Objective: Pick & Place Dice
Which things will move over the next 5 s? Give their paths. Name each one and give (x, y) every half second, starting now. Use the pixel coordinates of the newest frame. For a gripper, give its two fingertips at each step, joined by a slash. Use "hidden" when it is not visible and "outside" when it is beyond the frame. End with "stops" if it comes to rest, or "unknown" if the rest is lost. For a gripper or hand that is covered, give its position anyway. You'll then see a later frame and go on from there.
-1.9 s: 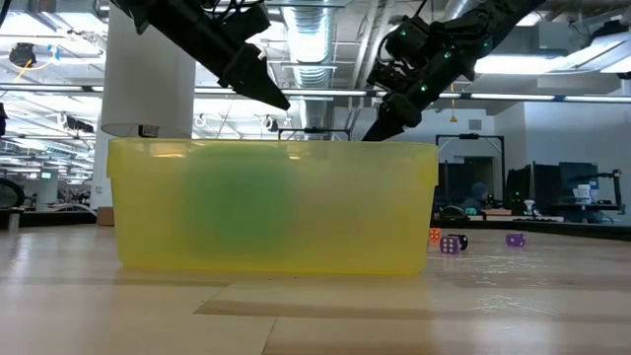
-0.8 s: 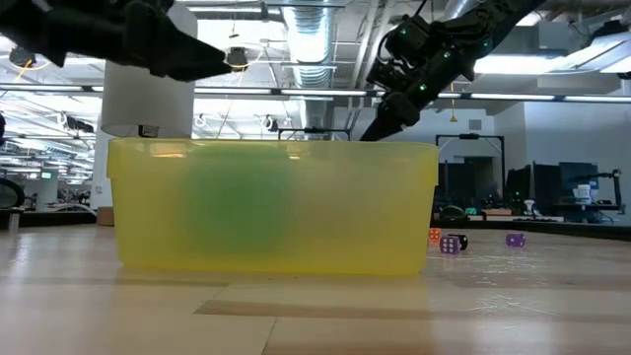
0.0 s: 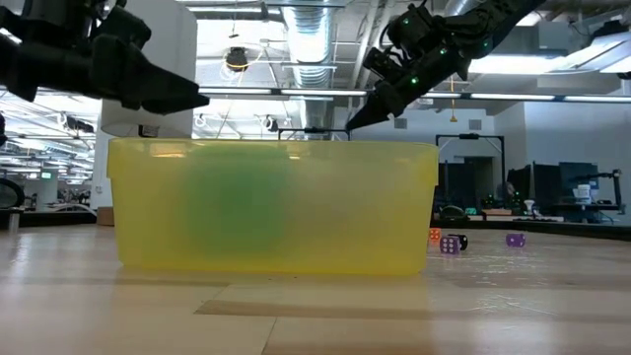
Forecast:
robot's right gripper: (345, 127)/(345, 127) (345, 127)/(345, 127) (345, 127)/(345, 127) (346, 125)/(346, 125) (331, 121)/(331, 121) (324, 142)/(324, 142) (335, 153)/(330, 154) (337, 151)/(327, 154) (335, 150)/(326, 154) (339, 152)/(328, 155) (333, 155)/(327, 160)

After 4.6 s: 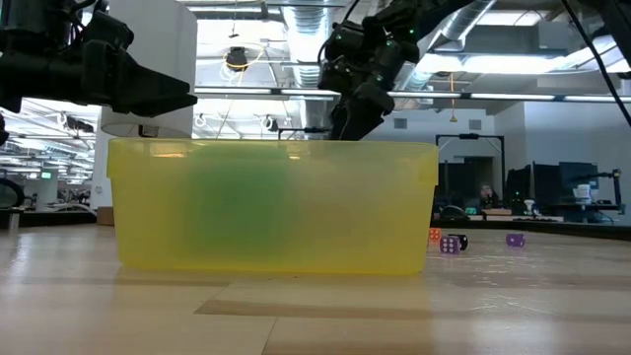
robot's right gripper: (336, 151)/(326, 154) (331, 158)/(324, 165) (337, 171)/(329, 179) (340, 179)/(334, 187) (340, 184)/(334, 191) (332, 180)/(327, 184) (337, 180)/(332, 184) (330, 161)/(326, 165) (336, 162)/(333, 167) (336, 157)/(334, 164) (334, 153)/(332, 158)

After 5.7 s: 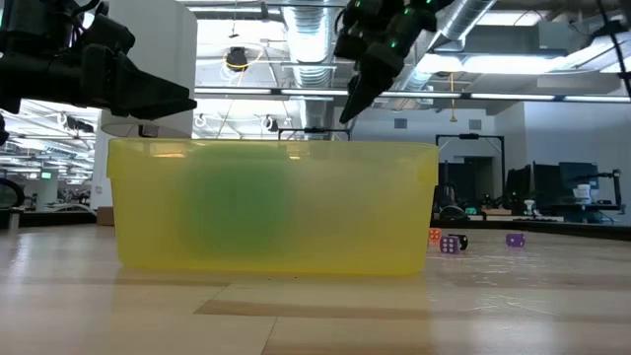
robot's right gripper: (349, 113)/(343, 122) (348, 141)/(346, 146) (340, 131)/(340, 135) (340, 130)/(337, 133) (333, 125)/(333, 128) (325, 118)/(326, 121) (323, 116)/(324, 119) (323, 115)/(324, 119) (318, 110)/(321, 114) (319, 113)/(322, 118) (315, 137)/(317, 140)

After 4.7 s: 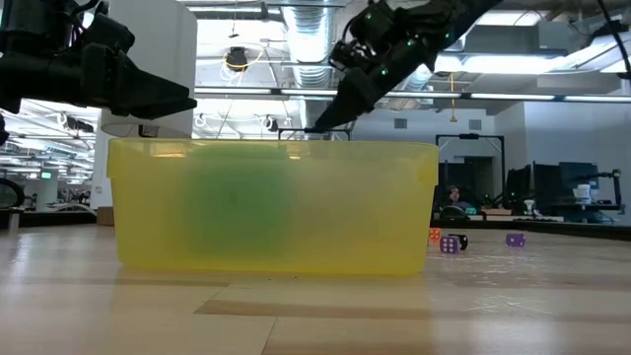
robot's right gripper: (315, 128)/(318, 131) (316, 136)/(319, 139) (316, 136)/(319, 139) (328, 174)/(327, 174) (334, 177)/(333, 178) (331, 169)/(328, 173) (331, 168)/(326, 173) (331, 169)/(326, 173) (331, 183)/(326, 186) (327, 174)/(323, 179) (328, 178)/(331, 183)

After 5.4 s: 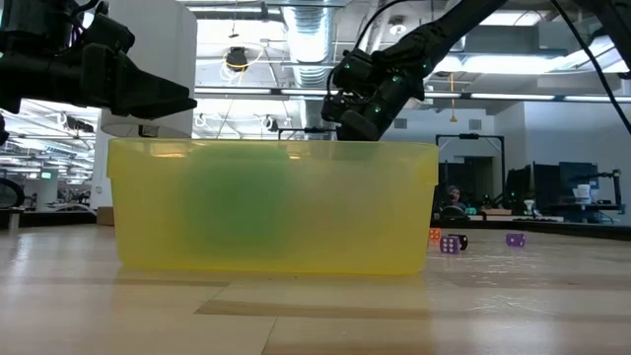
robot's right gripper: (324, 176)/(328, 183) (327, 163)/(334, 167) (334, 171)/(345, 174) (330, 173)/(343, 176) (331, 179)/(344, 182) (327, 178)/(339, 181) (325, 158)/(338, 164) (325, 160)/(343, 167) (325, 176)/(344, 181) (328, 185)/(346, 190) (333, 188)/(349, 194)

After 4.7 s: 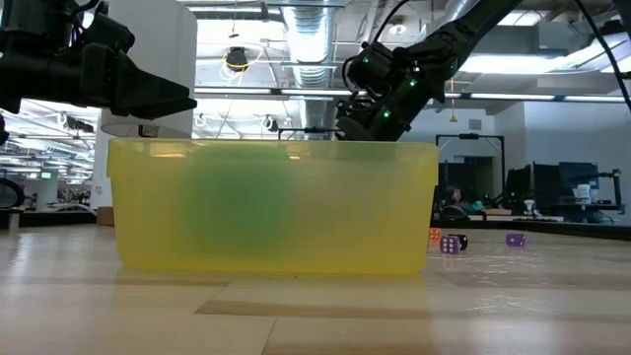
large purple foam die: hidden hidden hidden hidden hidden hidden hidden hidden (335, 144) (308, 116) (288, 92)
robot's right gripper: (333, 188)/(351, 194) (327, 184)/(342, 190) (322, 181)/(337, 188) (330, 187)/(344, 193) (337, 193)/(351, 197) (341, 196)/(354, 200) (335, 185)/(344, 187) (332, 163)/(338, 166) (326, 120)/(327, 126) (301, 88)/(300, 97) (279, 52)/(282, 74)

